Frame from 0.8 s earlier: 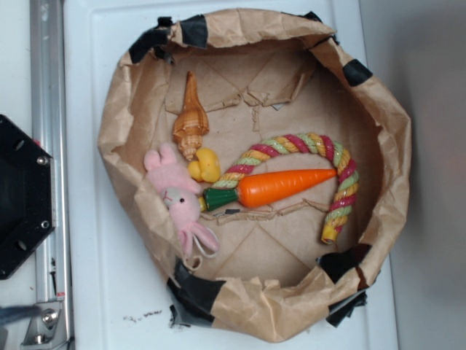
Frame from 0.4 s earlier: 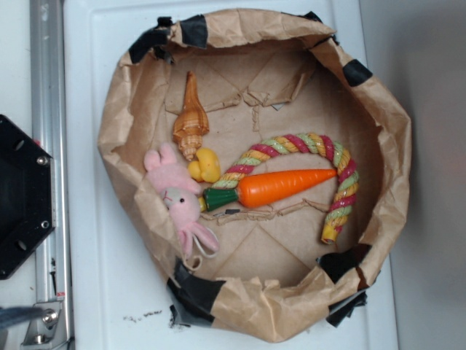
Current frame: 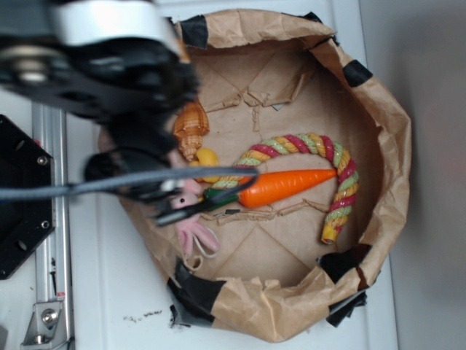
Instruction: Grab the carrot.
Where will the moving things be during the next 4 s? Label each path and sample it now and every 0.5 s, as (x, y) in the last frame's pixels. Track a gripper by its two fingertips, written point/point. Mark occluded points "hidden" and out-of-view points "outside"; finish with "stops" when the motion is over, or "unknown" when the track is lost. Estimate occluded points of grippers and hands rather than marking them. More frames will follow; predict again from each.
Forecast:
orange toy carrot: (268, 187) (273, 189) (278, 190) (283, 191) (285, 194) (287, 195) hidden hidden (239, 197)
black robot gripper: (130, 62)/(131, 149) (175, 89)/(178, 168) (220, 117)/(224, 187) (265, 144)/(271, 206) (277, 159)/(282, 211) (280, 171)/(284, 212) (278, 180)/(283, 212) (263, 179)/(268, 214) (212, 173)/(217, 223)

